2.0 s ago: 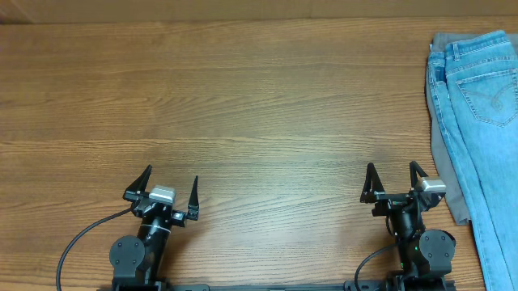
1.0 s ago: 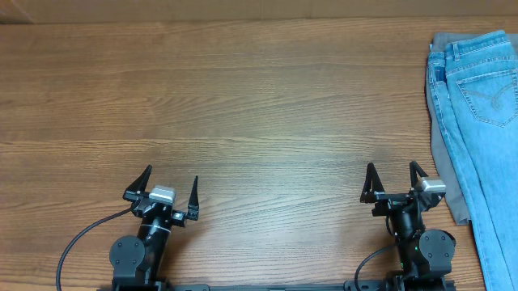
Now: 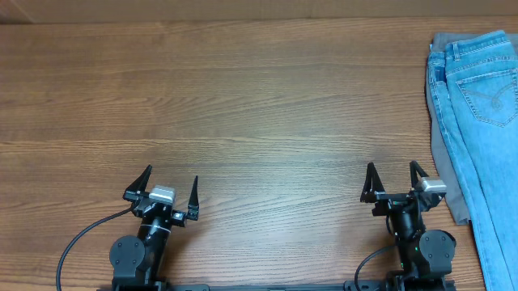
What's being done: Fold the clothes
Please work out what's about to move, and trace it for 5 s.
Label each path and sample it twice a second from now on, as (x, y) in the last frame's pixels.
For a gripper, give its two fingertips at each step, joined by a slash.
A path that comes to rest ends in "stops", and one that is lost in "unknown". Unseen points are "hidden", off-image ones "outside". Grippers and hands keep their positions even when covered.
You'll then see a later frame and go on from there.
robot's right gripper: (371, 164)/(411, 163) (351, 177)/(378, 160) (362, 148)/(398, 131) (392, 56)/(436, 60) (423, 70)/(463, 71) (426, 82)/(456, 83) (426, 73)/(456, 76) (430, 79)/(459, 84) (436, 81)/(447, 82) (443, 72)/(457, 76) (437, 77)/(458, 82)

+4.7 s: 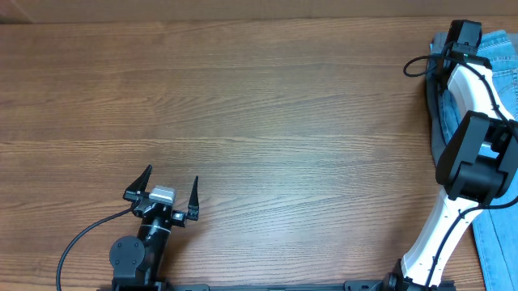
blue denim jeans: (488, 150) (488, 150) (488, 150) (488, 150) (488, 150) (496, 150) (474, 162) (370, 160) (308, 154) stops
robot's right gripper: (443, 72)/(460, 76) (439, 79)/(452, 82) (443, 78)/(466, 82) (440, 80)/(464, 84) (449, 81)/(449, 81) (477, 56)/(477, 57) (439, 1)/(439, 1) (220, 42)/(226, 42) outside/(416, 12) (498, 46)/outside (501, 47)/outside

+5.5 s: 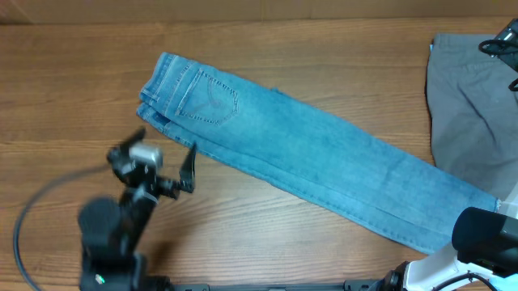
blue denim jeans: (308, 154) (308, 154) (308, 154) (308, 154) (308, 154) (308, 154) (282, 147) (239, 136) (196, 125) (188, 123) (188, 123)
robot's left gripper: (146, 129)/(193, 143) (151, 55)/(191, 68) (110, 87)/(142, 82) (129, 107)/(156, 103) (138, 105)/(165, 104) (141, 103)/(166, 100) (155, 102)/(160, 102) (97, 112)/(98, 112) (19, 141)/(35, 133) (3, 112)/(44, 93) (58, 102)/(85, 72)

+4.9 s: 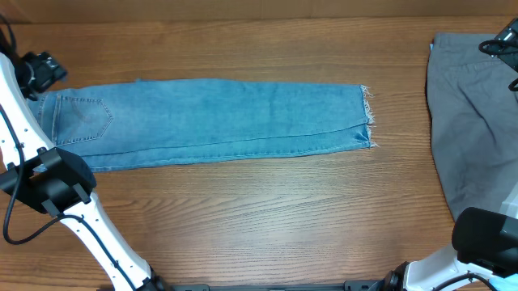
robot's left gripper: (32, 108)/(65, 80) (100, 85)/(128, 59) (91, 68)/(134, 44) (123, 115)/(163, 93) (125, 115)/(165, 94) (127, 114)/(166, 93) stops
robot's right gripper: (501, 47)/outside (496, 25)/outside (358, 40)/(393, 51) (339, 87)/(371, 104) (340, 109)/(367, 129) (342, 110)/(363, 126) (345, 116)/(362, 130) (348, 120)/(365, 133) (352, 120)/(365, 131) (353, 121)/(360, 126) (357, 124)/(357, 124)

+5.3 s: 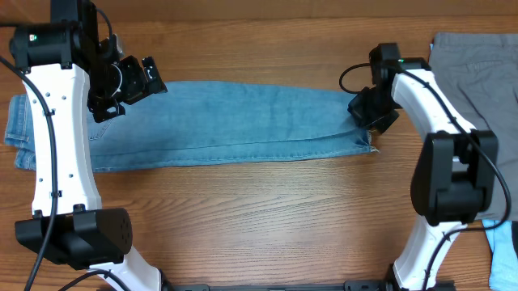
blue denim jeans: (188, 125) (188, 132) (189, 138) (189, 138) (189, 138) (189, 138) (219, 139) (201, 137) (193, 137) stops
robot's left gripper: (127, 111)/(166, 90) (127, 111)/(166, 90) (123, 116)/(163, 95) (119, 109)/(159, 90) (130, 124)/(168, 107) stops
robot's right gripper: (360, 125)/(360, 126) (368, 136)/(368, 136) (377, 163)/(380, 165) (361, 162)/(391, 179) (362, 144)/(394, 162) (365, 161)/(365, 161) (404, 152)/(404, 152) (328, 126)/(328, 126) (268, 135)/(286, 140) (322, 126)/(352, 138) (310, 147)/(336, 157)

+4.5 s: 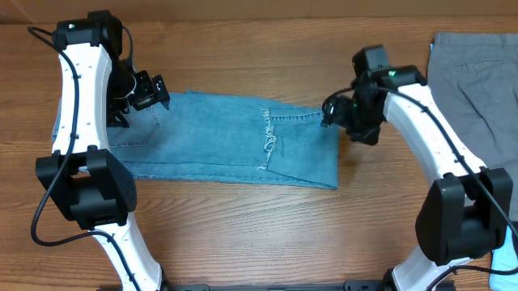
blue denim jeans: (193, 137) (193, 137) (197, 139) (212, 137) (213, 136) (201, 137) (204, 137) (205, 137) (205, 137) (206, 137) (223, 137)
robot's left gripper: (130, 126)/(168, 108) (130, 126)/(168, 109) (130, 127)/(168, 109) (130, 127)/(168, 109) (130, 126)/(168, 109) (154, 119)/(183, 106) (250, 118)/(251, 118) (262, 131)/(262, 131) (281, 136)/(281, 136) (301, 136)/(305, 136) (293, 137)/(312, 138)
robot's right gripper: (322, 126)/(352, 138) (310, 147)/(336, 157) (318, 154)/(319, 154) (356, 145)/(356, 145) (290, 130)/(290, 130) (282, 132)/(283, 132) (297, 130)/(297, 130) (302, 128)/(302, 128) (300, 129)/(300, 129) (299, 129)/(300, 129) (284, 106)/(317, 117)

